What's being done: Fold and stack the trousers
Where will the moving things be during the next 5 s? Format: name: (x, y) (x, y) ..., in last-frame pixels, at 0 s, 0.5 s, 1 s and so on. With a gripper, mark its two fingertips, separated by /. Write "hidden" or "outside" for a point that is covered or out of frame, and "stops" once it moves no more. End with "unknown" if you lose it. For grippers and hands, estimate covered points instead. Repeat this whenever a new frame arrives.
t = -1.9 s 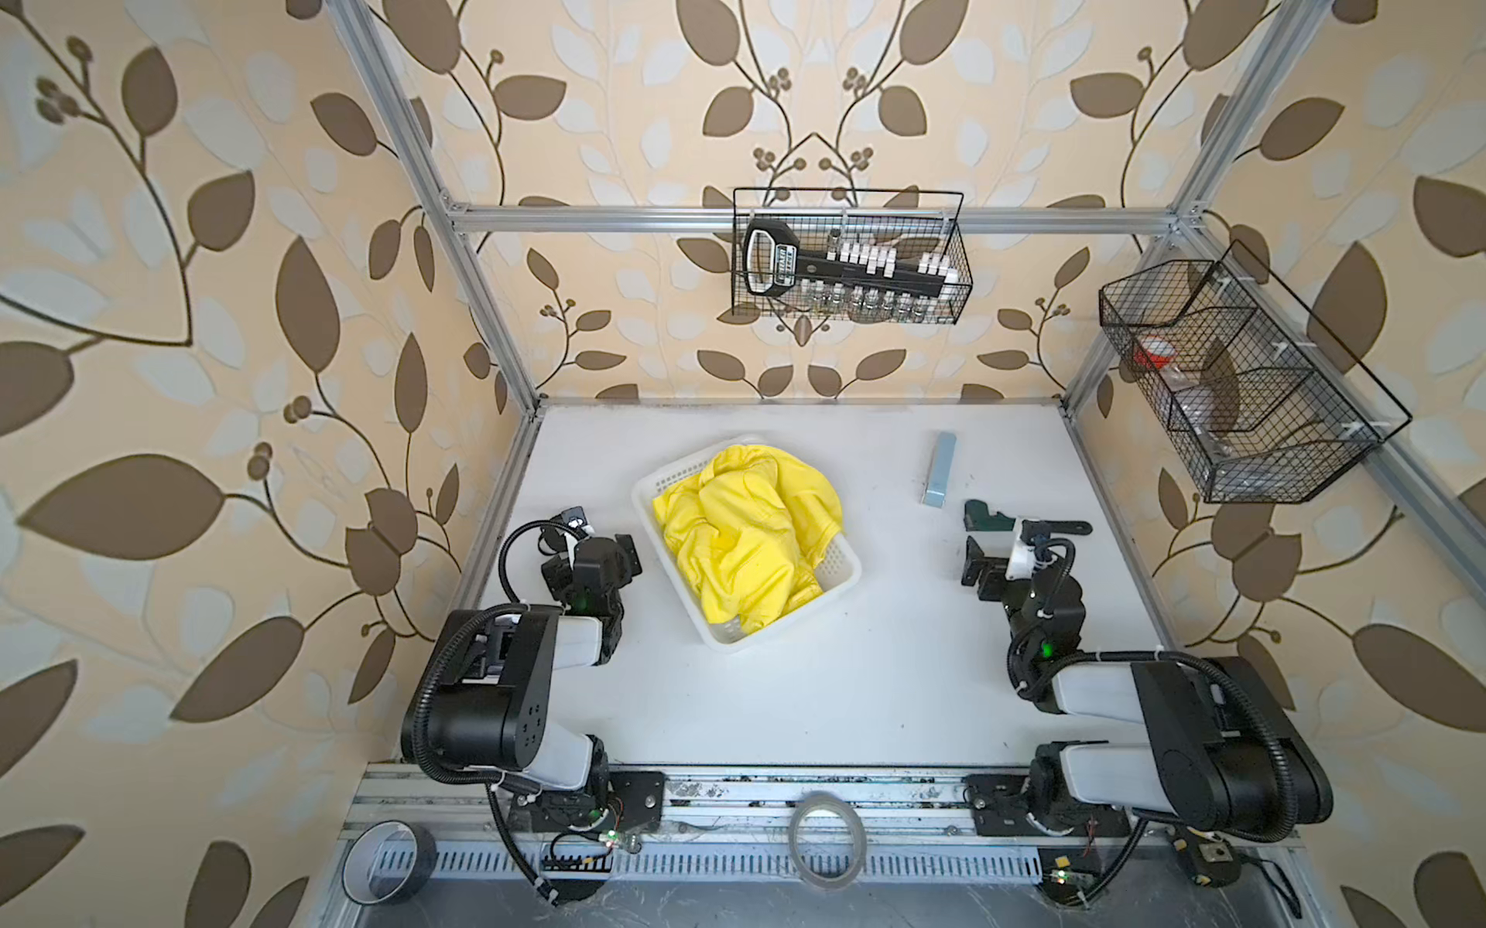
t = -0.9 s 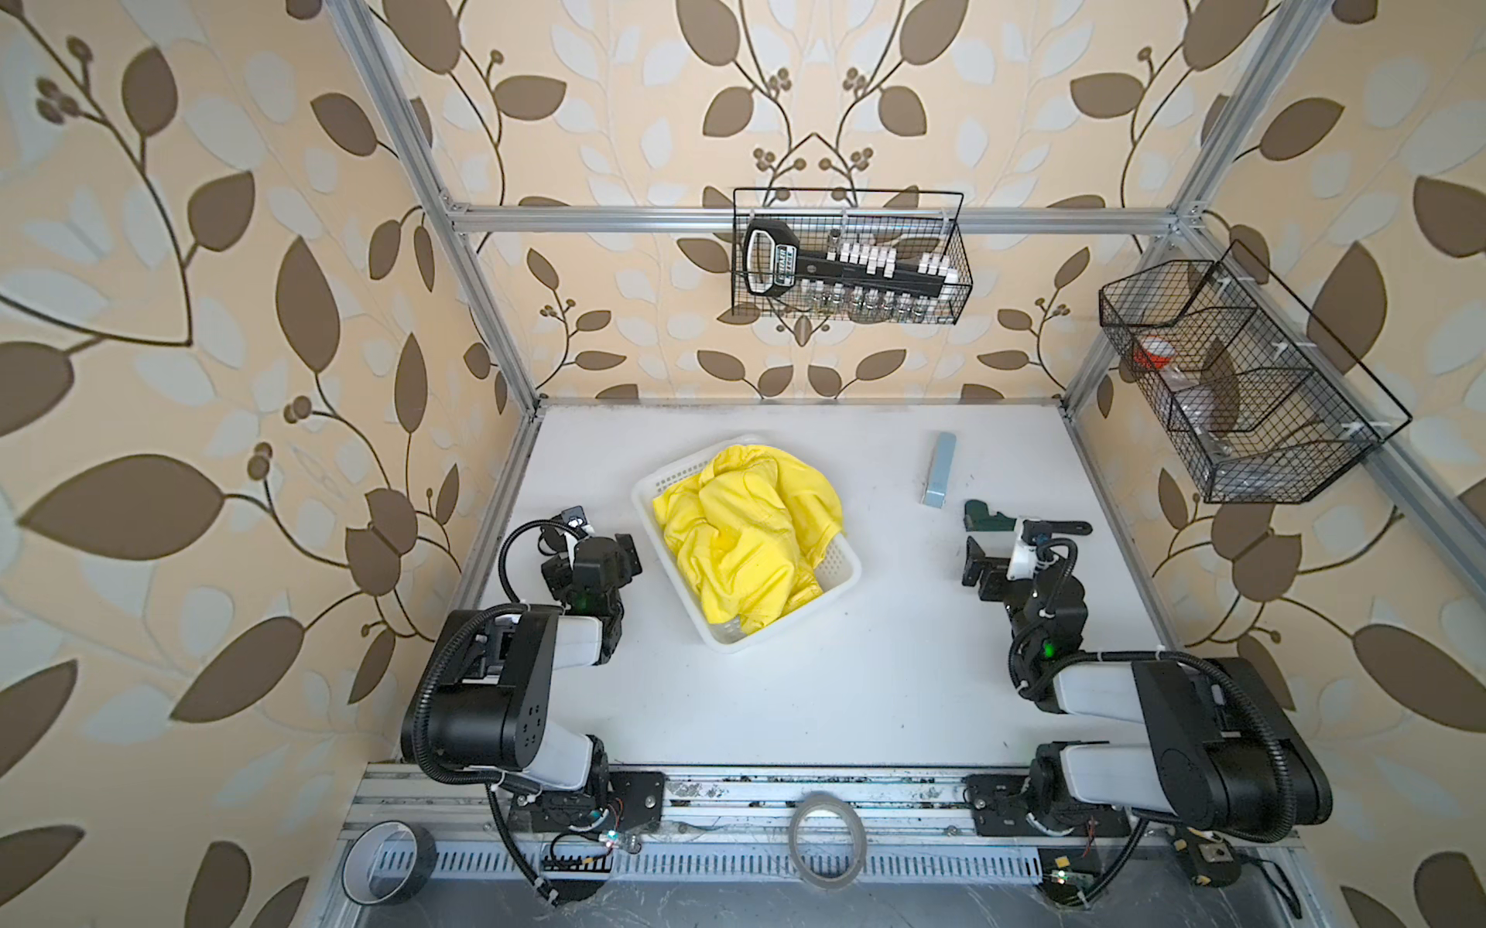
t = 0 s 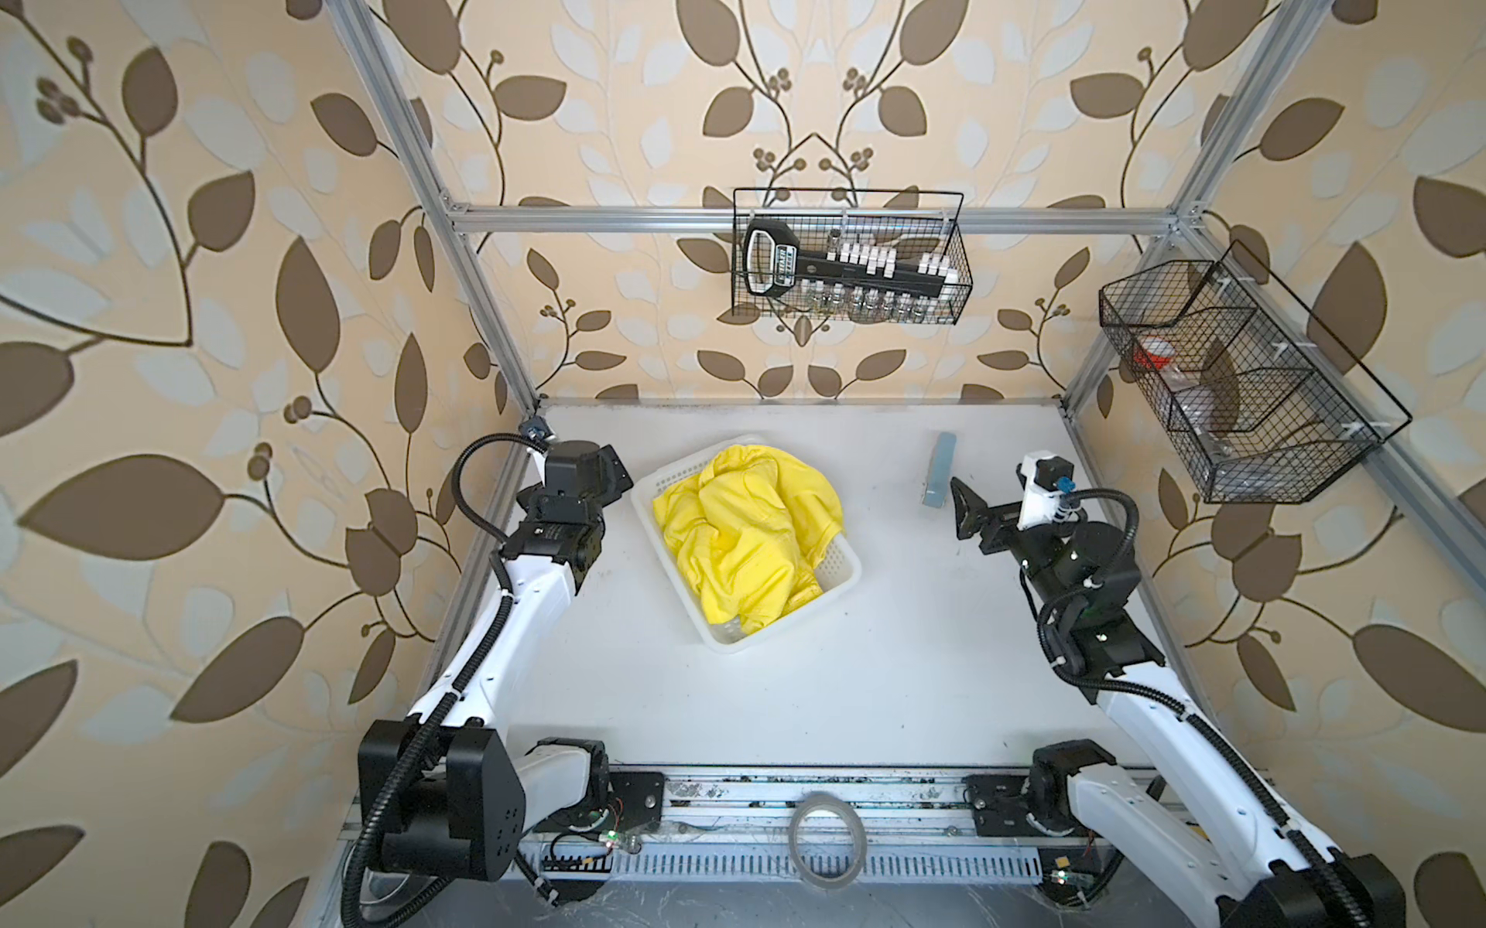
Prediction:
yellow trousers: (748, 534) (748, 534) (748, 534) (748, 535) (762, 522) (818, 487) (869, 512) (910, 540) (909, 555) (906, 553) (887, 568)
white plastic basket: (745, 543) (745, 543) (745, 543) (746, 543) (743, 535) (716, 494) (673, 458) (638, 427) stops
left gripper: (585, 455)/(615, 452) (644, 491)/(659, 525) (655, 518)/(668, 547) (658, 531)/(665, 543) (658, 531)/(665, 542) (641, 524)/(646, 533) (620, 500)/(626, 508) (602, 477)/(609, 484) (600, 471)/(607, 478) (603, 471)/(610, 478) (645, 484)/(650, 500)
right gripper: (952, 480)/(959, 536) (835, 523)/(870, 570) (761, 566)/(794, 596) (742, 559)/(766, 586) (772, 521)/(786, 537) (871, 449)/(885, 463) (919, 478)/(931, 493) (974, 513)/(983, 530) (978, 530)/(985, 548) (928, 519)/(938, 536) (909, 528)/(924, 549)

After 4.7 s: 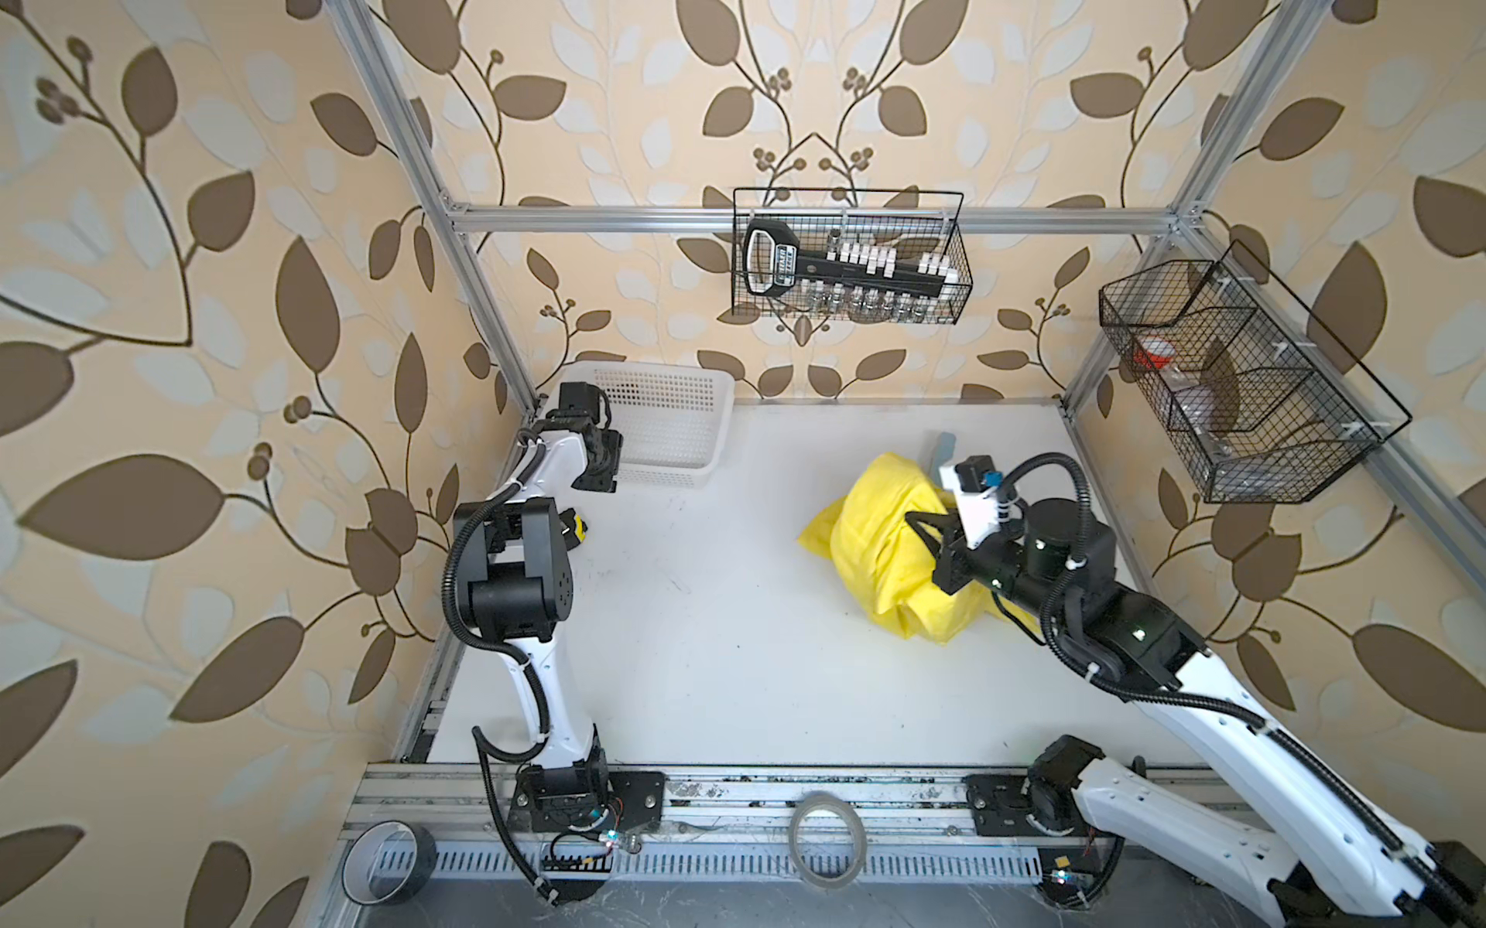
yellow trousers: (906, 552) (875, 579) (845, 606) (825, 623) (822, 625) (837, 603) (847, 580) (814, 599) stops
left gripper: (604, 471)/(611, 478) (672, 493)/(677, 515) (741, 516)/(743, 551) (793, 536)/(789, 577) (820, 553)/(805, 586) (811, 538)/(796, 559) (749, 505)/(744, 517) (707, 512)/(703, 523) (744, 529)/(738, 546) (829, 571)/(820, 600) (789, 564)/(782, 577)
right gripper: (908, 515)/(920, 531) (910, 536)/(928, 562) (911, 558)/(936, 592) (910, 576)/(933, 611) (904, 589)/(916, 612) (931, 571)/(935, 588) (967, 550)/(972, 574) (945, 590)/(954, 623) (944, 604)/(952, 636) (958, 591)/(968, 624) (948, 613)/(955, 643)

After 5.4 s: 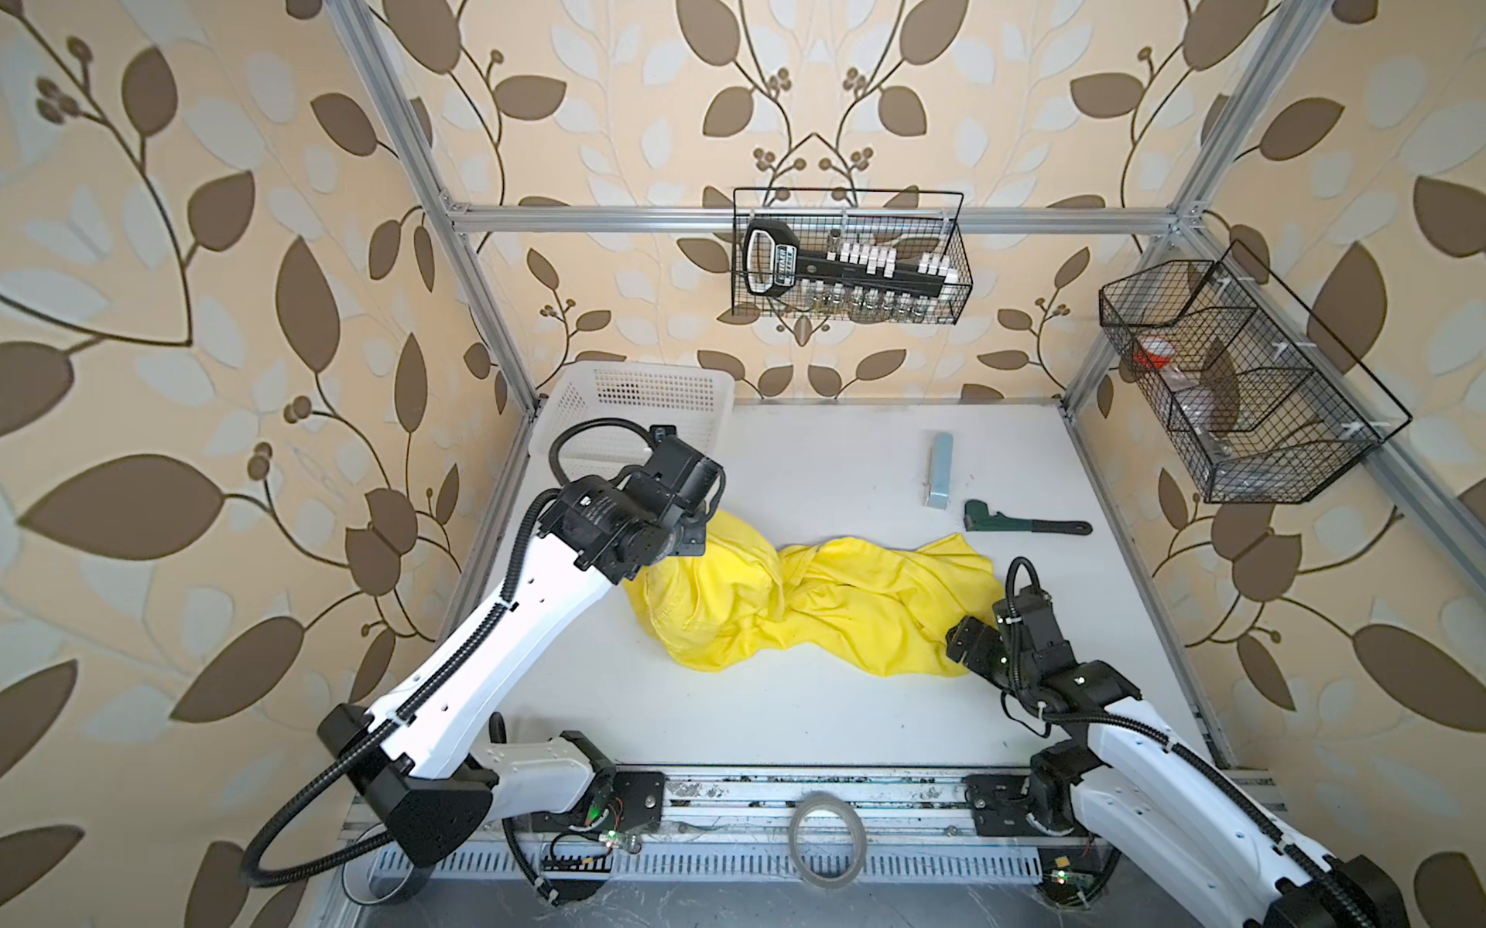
yellow trousers: (806, 599) (813, 601) (810, 543) (812, 586) (812, 604) (810, 604) (809, 605) (806, 595) (800, 558) (814, 585) (817, 603)
left gripper: (701, 527)/(694, 538) (648, 510)/(641, 522) (639, 450)/(634, 462) (635, 493)/(631, 510) (630, 517)/(625, 535) (623, 529)/(619, 545) (616, 541)/(613, 555) (610, 532)/(608, 546) (599, 488)/(599, 502) (605, 525)/(605, 539) (589, 551)/(592, 567)
right gripper: (952, 633)/(950, 652) (1005, 619)/(996, 636) (1029, 606)/(1019, 619) (1020, 592)/(1014, 613) (1015, 596)/(1012, 621) (1012, 610)/(1012, 640) (1009, 625)/(1012, 658) (1024, 604)/(1029, 634) (1057, 546)/(1062, 560) (1032, 612)/(1037, 627) (1030, 634)/(1042, 657)

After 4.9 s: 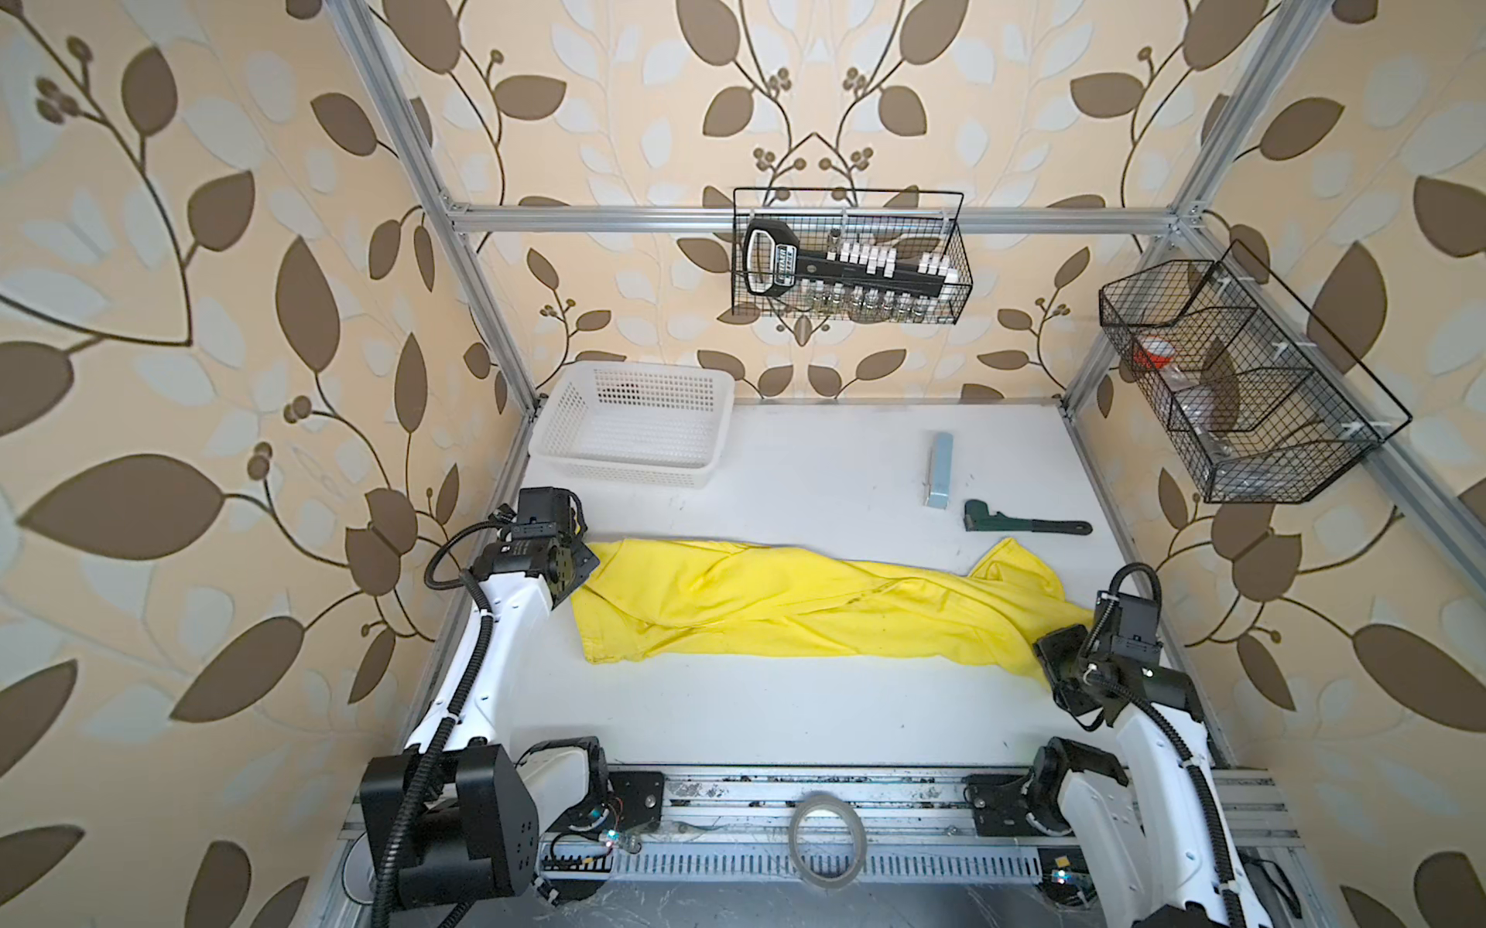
yellow trousers: (817, 603) (817, 603) (817, 603) (817, 603) (817, 603) (815, 606) (812, 610) (806, 609) (795, 569) (809, 550) (811, 589)
left gripper: (590, 554)/(590, 568) (587, 538)/(599, 561) (610, 559)/(604, 591) (632, 579)/(609, 621) (639, 576)/(611, 622) (630, 553)/(618, 580) (619, 546)/(619, 560) (615, 538)/(615, 552) (616, 484)/(616, 497) (619, 487)/(619, 498) (618, 583)/(613, 596)
right gripper: (1036, 640)/(1045, 659) (1010, 610)/(1031, 652) (1001, 614)/(1025, 660) (993, 618)/(1019, 667) (993, 615)/(1020, 668) (988, 601)/(1013, 653) (986, 585)/(1008, 632) (1007, 576)/(1019, 602) (1035, 517)/(1042, 530) (1060, 505)/(1065, 516) (1050, 607)/(1056, 620)

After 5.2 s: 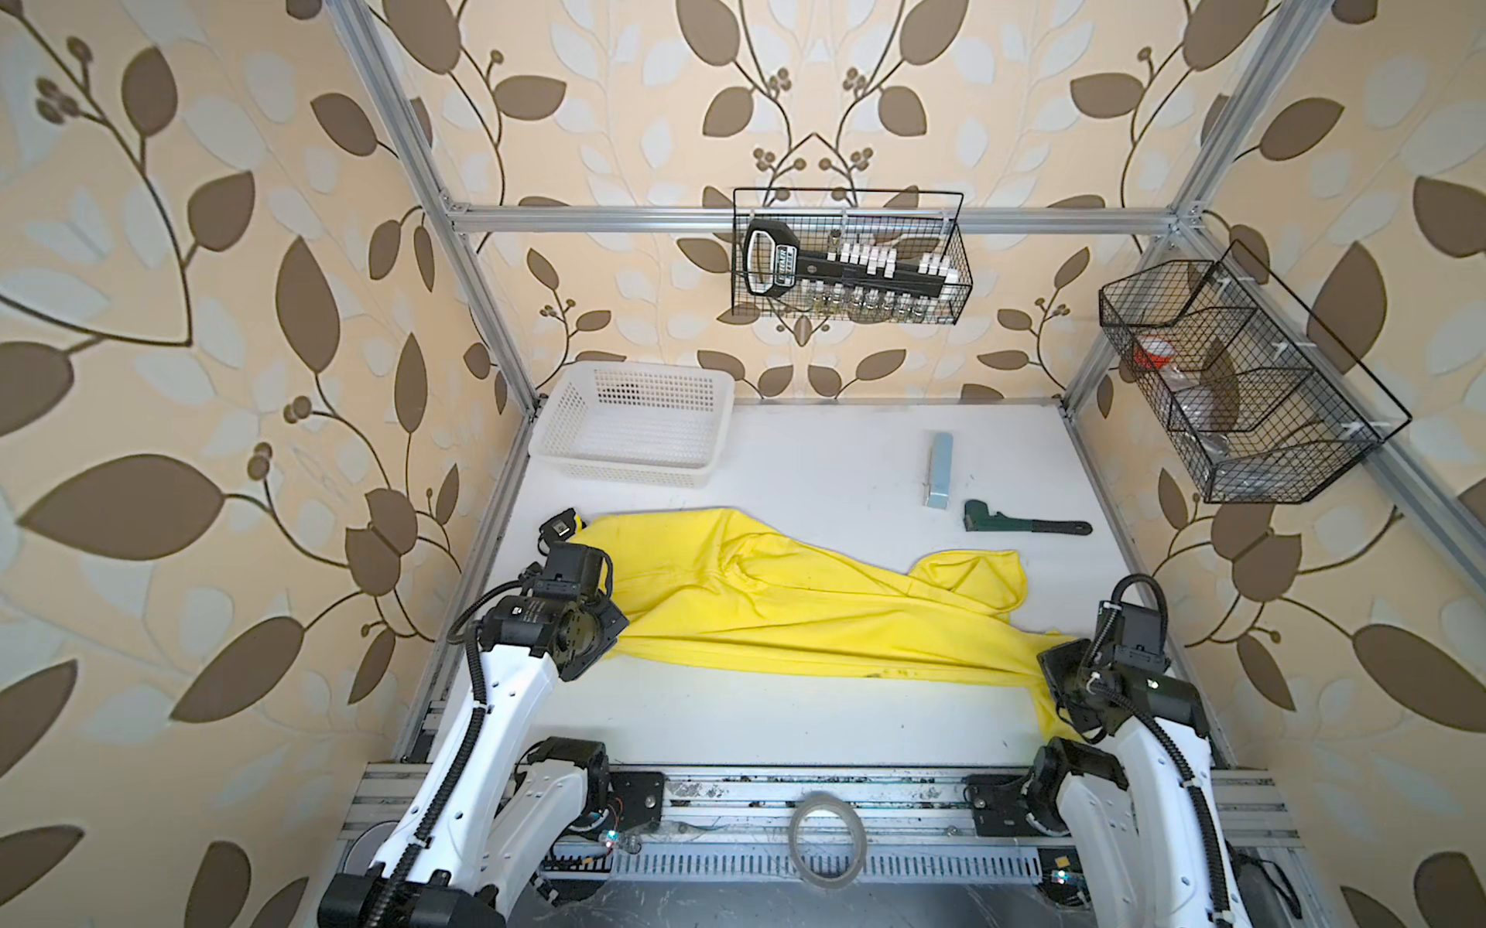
yellow trousers: (801, 606) (795, 625) (789, 640) (789, 640) (789, 641) (789, 643) (790, 643) (795, 645) (806, 647) stops
left gripper: (618, 624)/(611, 638) (610, 623)/(592, 650) (604, 618)/(573, 660) (643, 605)/(587, 660) (649, 623)/(581, 690) (655, 610)/(582, 676) (674, 606)/(597, 663) (688, 624)/(606, 676) (688, 631)/(606, 680) (683, 627)/(599, 675) (686, 616)/(599, 662)
right gripper: (1040, 657)/(1047, 670) (1061, 644)/(1073, 671) (1080, 627)/(1097, 668) (1031, 637)/(1055, 691) (1022, 635)/(1047, 688) (1021, 613)/(1047, 659) (1027, 602)/(1051, 638) (1050, 607)/(1067, 630) (1083, 614)/(1096, 633) (1062, 597)/(1084, 627) (1085, 625)/(1099, 646)

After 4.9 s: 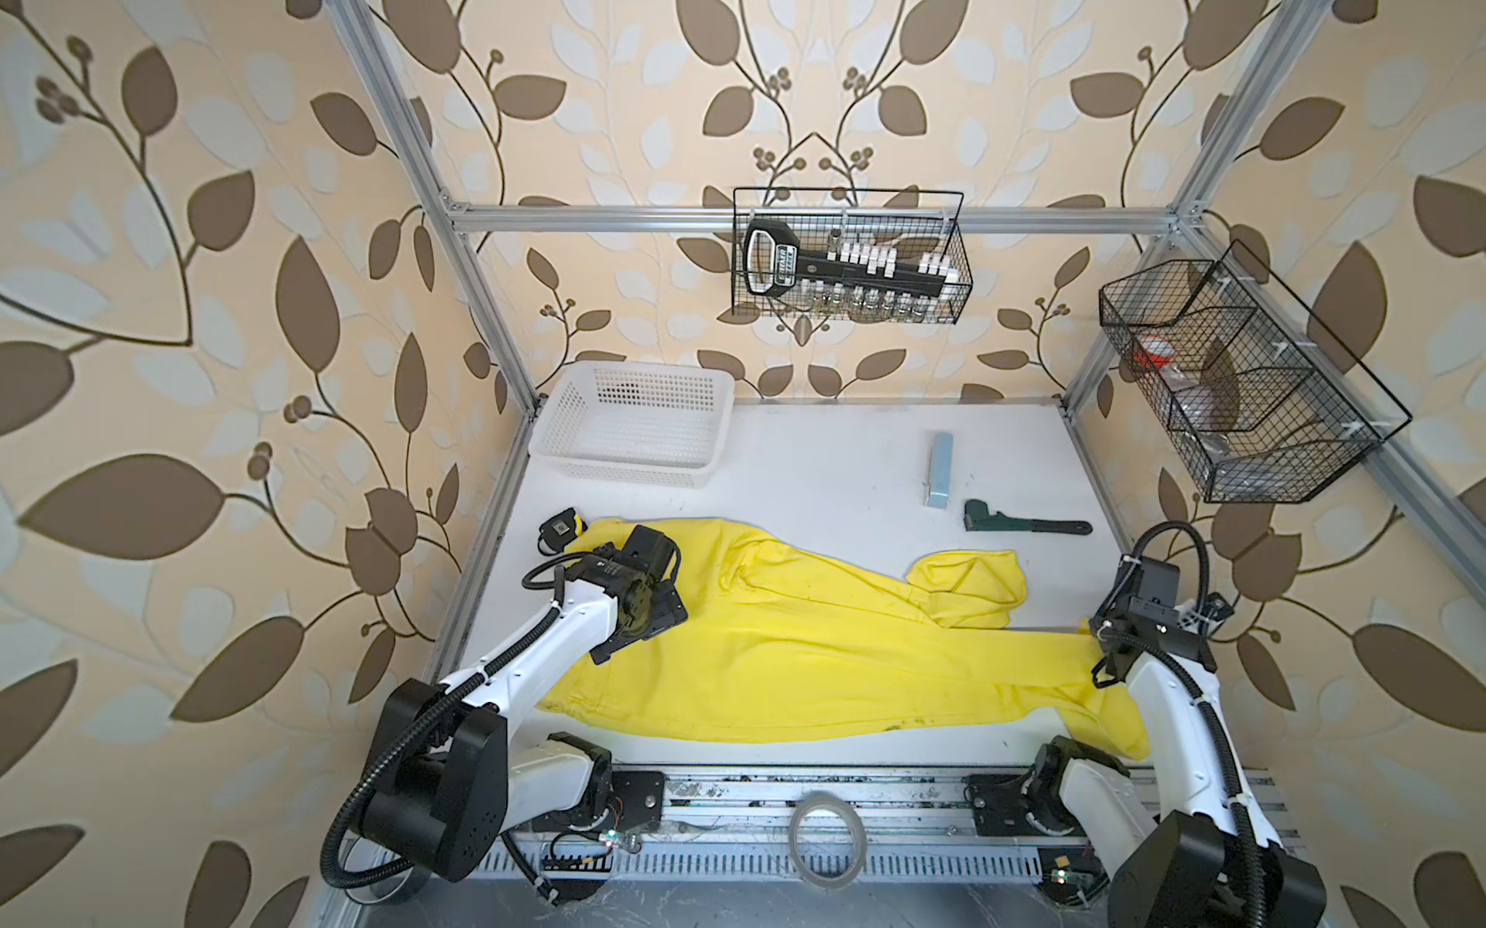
left gripper: (685, 615)/(599, 661) (687, 619)/(599, 664) (687, 622)/(599, 664) (689, 620)/(601, 660) (718, 618)/(631, 649) (727, 609)/(641, 633) (703, 577)/(628, 597) (675, 546)/(599, 575) (667, 523)/(591, 567) (662, 518)/(597, 565) (653, 528)/(608, 566)
right gripper: (1091, 624)/(1103, 643) (1068, 626)/(1087, 657) (1077, 617)/(1089, 631) (1087, 601)/(1098, 615) (1070, 630)/(1082, 666) (1052, 637)/(1067, 684) (1041, 595)/(1063, 635) (992, 567)/(1005, 594) (947, 552)/(954, 577) (948, 550)/(954, 572) (980, 559)/(987, 575)

